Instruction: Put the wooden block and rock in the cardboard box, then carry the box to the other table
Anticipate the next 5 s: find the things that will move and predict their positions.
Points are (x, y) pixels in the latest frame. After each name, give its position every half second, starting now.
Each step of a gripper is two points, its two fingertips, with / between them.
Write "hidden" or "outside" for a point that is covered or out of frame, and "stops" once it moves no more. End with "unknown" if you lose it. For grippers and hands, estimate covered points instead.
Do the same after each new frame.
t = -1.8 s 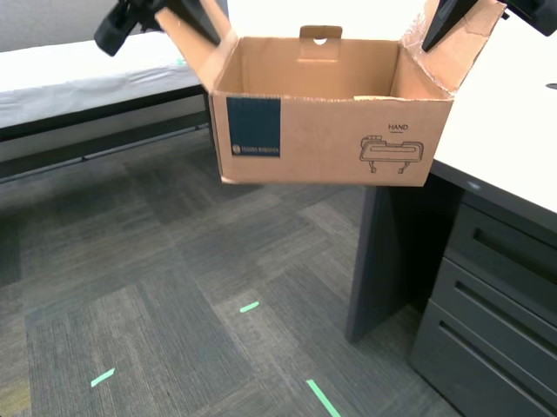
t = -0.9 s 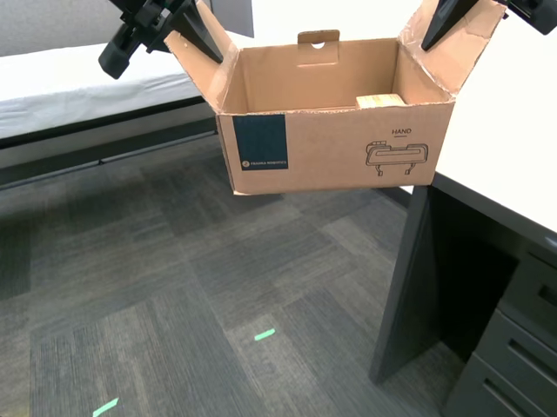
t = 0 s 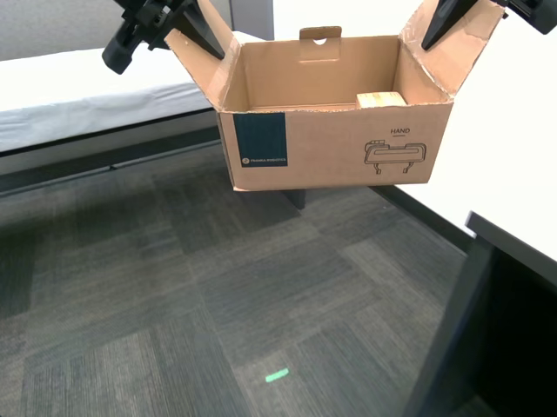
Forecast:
light wooden block: (380, 109) (379, 107) (380, 111) (379, 113) (377, 116) (374, 121) (377, 111) stops
right gripper: (423, 49)/(428, 52) (420, 46)/(426, 50) (422, 48)/(428, 52) (422, 49)/(428, 53) (421, 54)/(426, 57) (420, 61)/(426, 65) (418, 48)/(424, 51) stops

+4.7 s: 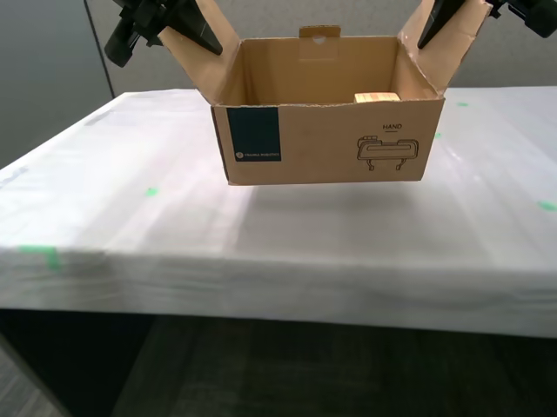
open cardboard box: (324, 104) (324, 104) (316, 106) (311, 114) (309, 122) (309, 129) (313, 135) (316, 139) stops
light wooden block: (377, 109) (377, 109) (366, 113) (360, 119) (354, 129) (351, 136) hidden hidden hidden hidden hidden
left gripper: (216, 57)/(221, 54) (217, 55)/(223, 51) (213, 56)/(218, 53) (216, 77)/(221, 75) (224, 87)/(228, 84) (226, 91)/(234, 88) (221, 89)/(238, 83) (217, 88)/(241, 79) (212, 89)/(243, 77) (207, 90)/(245, 75) (198, 76)/(242, 59)
right gripper: (419, 48)/(424, 51) (418, 49)/(424, 52) (407, 56)/(413, 60) (394, 62)/(399, 65) (385, 79)/(390, 81) (381, 87)/(388, 88) (381, 85)/(398, 83) (381, 82)/(406, 79) (375, 80)/(410, 81) (370, 77)/(414, 83) (366, 76)/(417, 84)

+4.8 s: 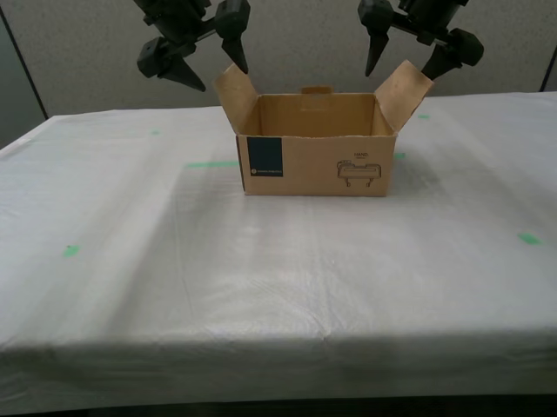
left gripper: (205, 90)/(246, 73) (188, 52)/(234, 35) (172, 17)/(222, 0) outside outside (128, 41)/(185, 22) (125, 49)/(181, 31) stops
right gripper: (366, 76)/(417, 84) outside outside outside outside (434, 8)/(488, 23) (438, 19)/(493, 36) stops

